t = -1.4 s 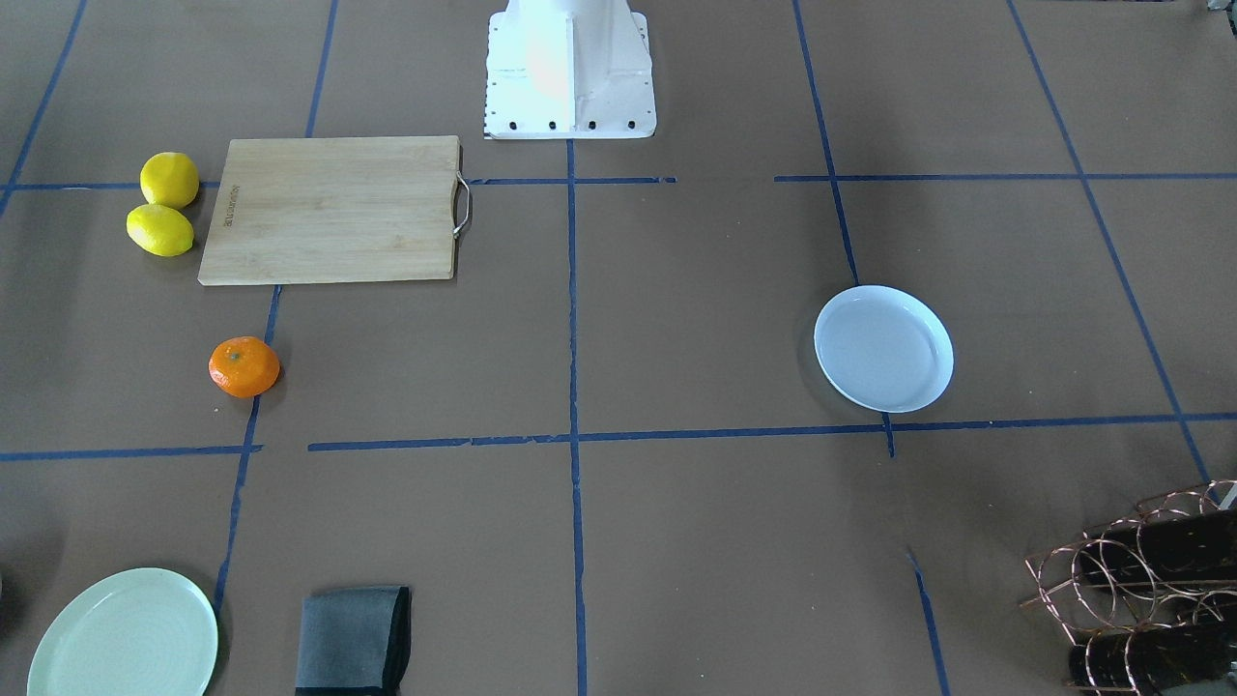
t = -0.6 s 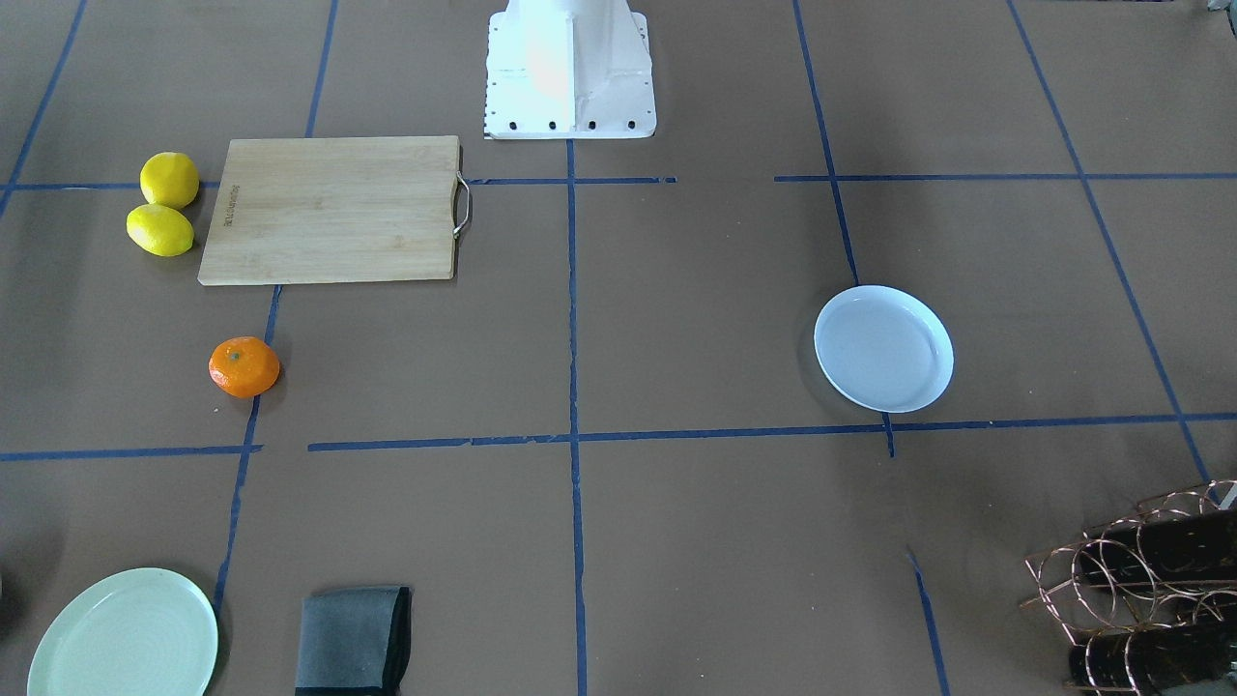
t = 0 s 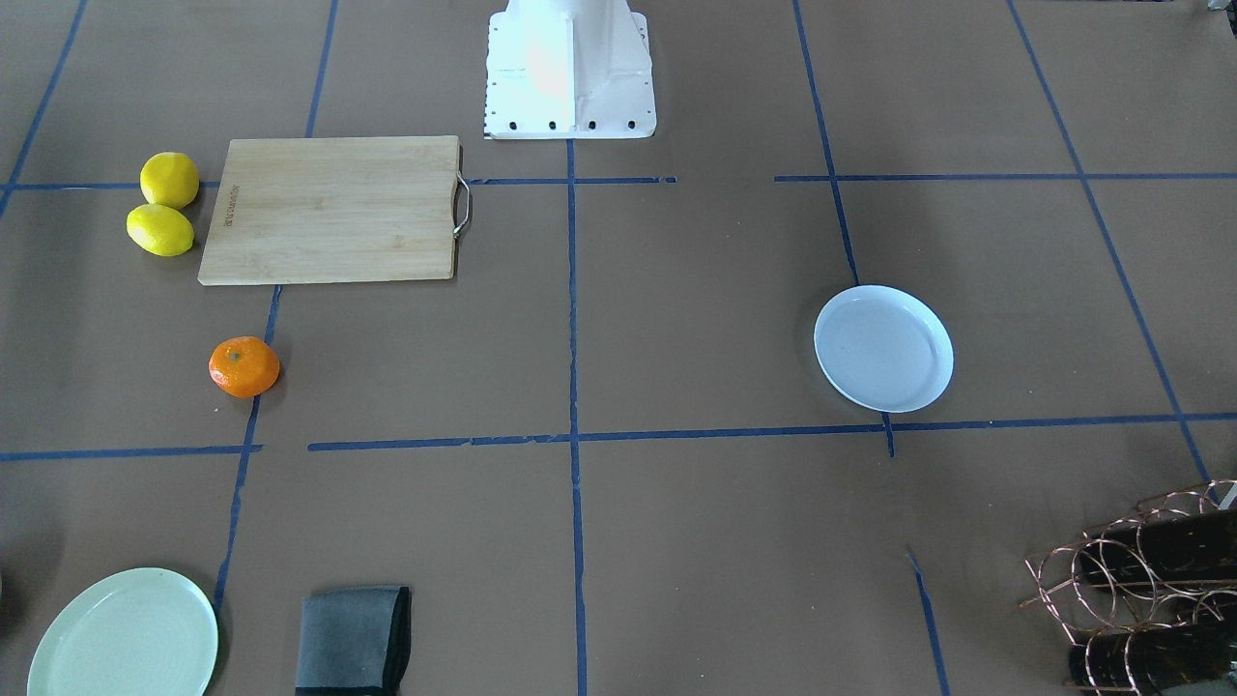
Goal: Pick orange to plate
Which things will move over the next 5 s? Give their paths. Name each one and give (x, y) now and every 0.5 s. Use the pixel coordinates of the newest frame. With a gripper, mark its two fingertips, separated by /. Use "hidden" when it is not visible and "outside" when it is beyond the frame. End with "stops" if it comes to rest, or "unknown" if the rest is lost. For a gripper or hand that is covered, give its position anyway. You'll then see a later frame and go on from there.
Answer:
pale blue plate: (883, 348) (883, 348) (883, 348) (883, 348) (883, 348) (879, 347) (860, 340) (788, 341) (670, 351) (579, 357) (566, 354)
robot's left gripper: outside outside/(1230, 270) (1115, 332)/(1038, 306) (1010, 345)/(950, 338) (976, 348)/(941, 346) (960, 348)/(943, 347) (943, 343)/(941, 343) (886, 341)/(884, 340) (738, 360)/(737, 360) (644, 346)/(643, 346) (652, 343)/(635, 342)

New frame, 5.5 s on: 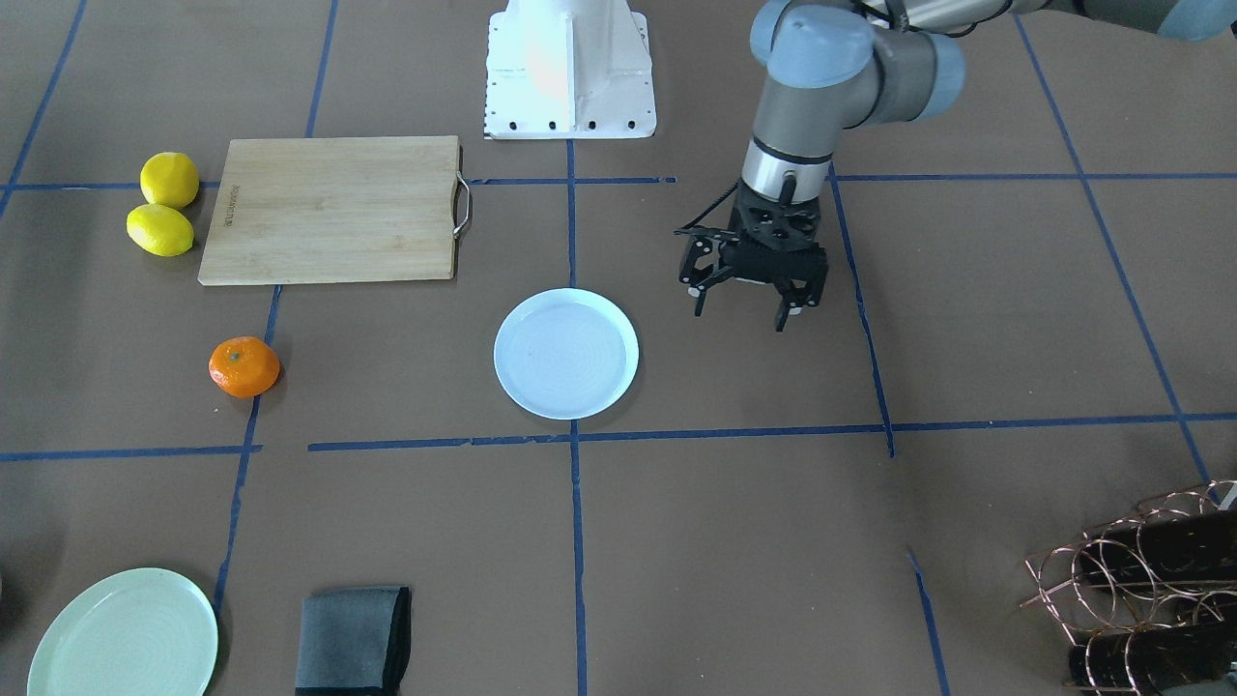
orange: (244, 365) (244, 365) (244, 365) (244, 365) (244, 365) (244, 365) (244, 365) (244, 365) (252, 367) (275, 371) (311, 375)
robot's left gripper: (774, 328)/(702, 314) (1100, 354)/(1005, 325) outside outside outside outside stops
robot's right gripper: outside outside outside outside outside (24, 304)/outside (192, 335)/(115, 357) (263, 348)/(188, 366) (272, 354)/(199, 370) (280, 361)/(224, 374) (340, 367)/(285, 382)

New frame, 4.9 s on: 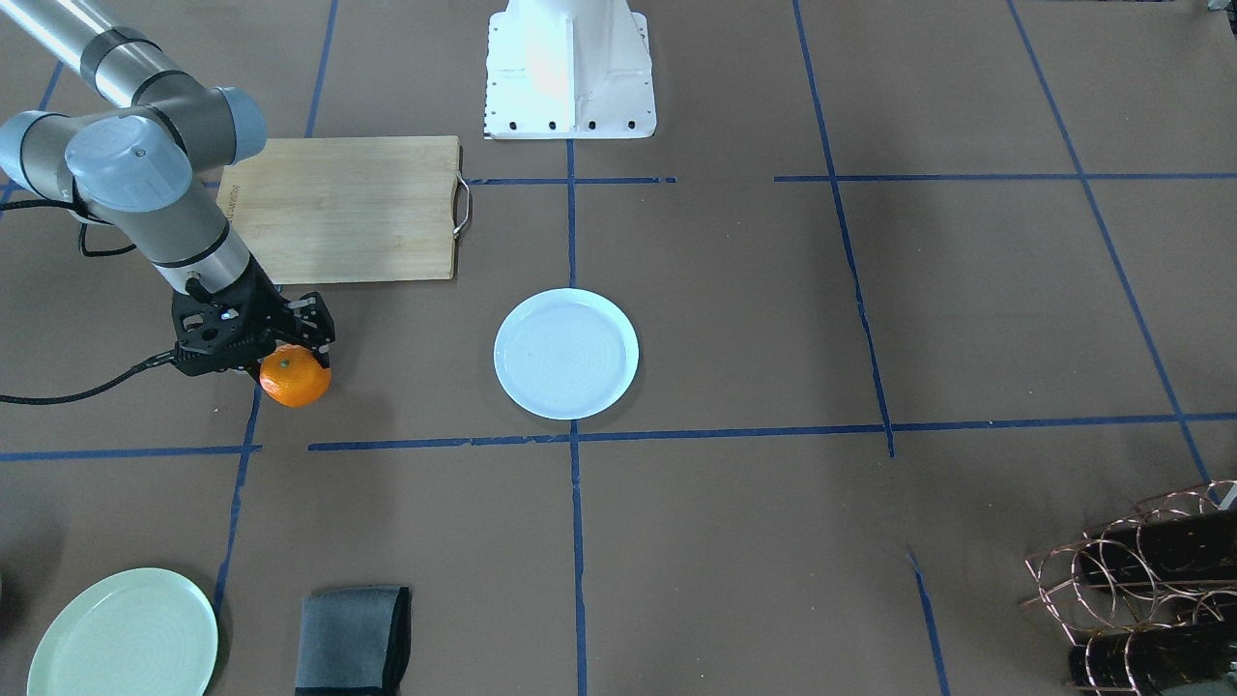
orange: (294, 375) (413, 374) (532, 373) (564, 369) stops
robot's right gripper: (324, 366)/(269, 381) (470, 372)/(413, 381) (582, 377)/(527, 380) (595, 360)/(541, 360) (596, 357)/(526, 358) (487, 361)/(403, 368) (197, 378)/(98, 407) outside outside outside outside

